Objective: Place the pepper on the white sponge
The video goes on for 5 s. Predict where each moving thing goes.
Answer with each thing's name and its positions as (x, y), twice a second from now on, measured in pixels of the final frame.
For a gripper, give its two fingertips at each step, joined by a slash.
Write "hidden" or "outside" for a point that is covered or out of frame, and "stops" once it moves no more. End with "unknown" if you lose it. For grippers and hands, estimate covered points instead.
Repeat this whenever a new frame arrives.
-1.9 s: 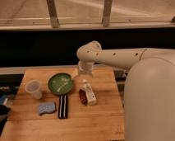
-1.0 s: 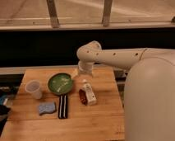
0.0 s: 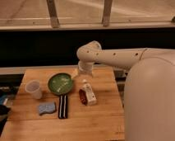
white plastic bottle: (90, 93) (90, 93) (90, 93) (90, 93) (90, 93) (90, 93) (91, 93) (95, 92) (97, 92) (97, 92) (99, 91)
robot's right gripper: (73, 80)/(90, 77) (71, 79)/(89, 75) (68, 82)/(85, 77) (67, 86)/(83, 82) (61, 90)/(78, 86) (61, 93)/(77, 89) (66, 94)/(82, 91) (72, 94)/(89, 92) (74, 95)/(90, 93) (74, 95)/(90, 93) (77, 95)/(93, 94)

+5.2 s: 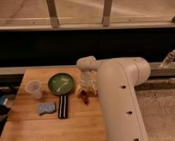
dark red pepper: (84, 97) (85, 97) (86, 97) (85, 96) (84, 94) (81, 92) (73, 90) (66, 89) (63, 90) (59, 92) (51, 97)
robot's right gripper: (77, 96)/(94, 95) (78, 98)/(92, 97) (81, 99)/(86, 98) (82, 97)/(83, 97) (83, 93)/(84, 93) (82, 91)/(83, 91) (73, 89)/(74, 89) (63, 89)/(64, 89) (62, 90)/(63, 89) (59, 92)/(60, 91) (50, 98)/(51, 97)

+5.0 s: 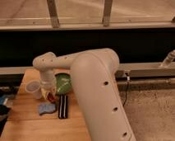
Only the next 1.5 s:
dark red pepper: (51, 97) (48, 101) (47, 104) (48, 104)
robot's right gripper: (50, 98)/(51, 97) (46, 101)/(47, 101) (46, 104)/(47, 104) (45, 106)/(50, 103)

